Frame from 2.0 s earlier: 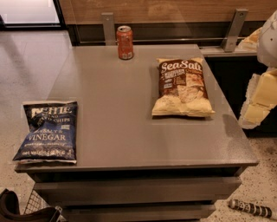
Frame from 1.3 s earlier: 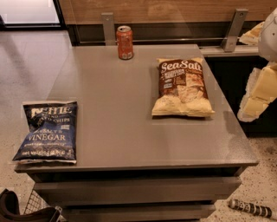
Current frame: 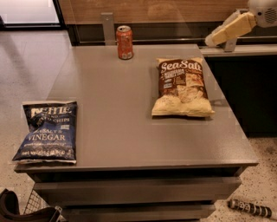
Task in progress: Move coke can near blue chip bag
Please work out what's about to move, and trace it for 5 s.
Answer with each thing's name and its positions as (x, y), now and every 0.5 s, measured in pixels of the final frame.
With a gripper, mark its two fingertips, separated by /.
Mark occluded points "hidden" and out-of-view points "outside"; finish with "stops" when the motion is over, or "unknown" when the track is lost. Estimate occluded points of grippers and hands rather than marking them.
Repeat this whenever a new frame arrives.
robot gripper with yellow fingers: (209, 42)/(248, 3) (195, 36)/(225, 2) (187, 32)/(213, 5) (179, 39)/(204, 13) (161, 47)/(184, 26) (146, 51)/(168, 33) (135, 49)/(157, 32) (130, 47)/(153, 29) (127, 47)/(151, 28) (125, 46)/(148, 27) (123, 43)/(146, 24)

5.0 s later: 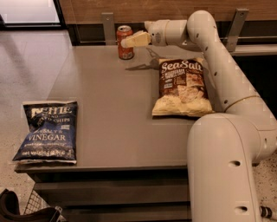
red coke can: (125, 42) (125, 42) (125, 42) (125, 42) (125, 42) (122, 44) (119, 44) (119, 44) (120, 43) (129, 35) (138, 26)
robot gripper with yellow fingers: (123, 43)/(146, 24) (121, 42)/(145, 23) (116, 43)/(144, 26) (110, 46)/(138, 32) (108, 48)/(136, 36) (111, 45)/(123, 36) (112, 44)/(117, 38) (112, 43)/(117, 37) (113, 42)/(117, 36) (121, 34)/(125, 28) (130, 26)/(134, 20)

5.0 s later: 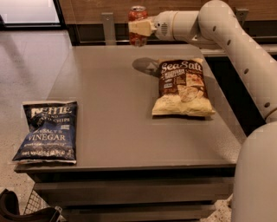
red coke can: (138, 26) (141, 24) (143, 28) (137, 40) (127, 51) (121, 59) (118, 65) (112, 84) (106, 102) (99, 117) (93, 124)
robot gripper with yellow fingers: (130, 26)/(134, 20) (133, 24)/(137, 18) (135, 28)/(138, 20) (128, 42)/(131, 32) (119, 56)/(122, 43) (112, 65)/(115, 50) (109, 72)/(112, 55) (103, 92)/(105, 75) (97, 111)/(99, 93) (91, 126)/(92, 108) (86, 133)/(87, 116)

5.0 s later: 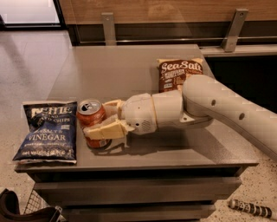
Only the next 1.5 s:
red coke can: (93, 124) (92, 126) (91, 128) (90, 129)
robot gripper with yellow fingers: (86, 133)/(87, 116) (84, 135)/(85, 117) (83, 138)/(83, 119) (82, 139)/(82, 120)

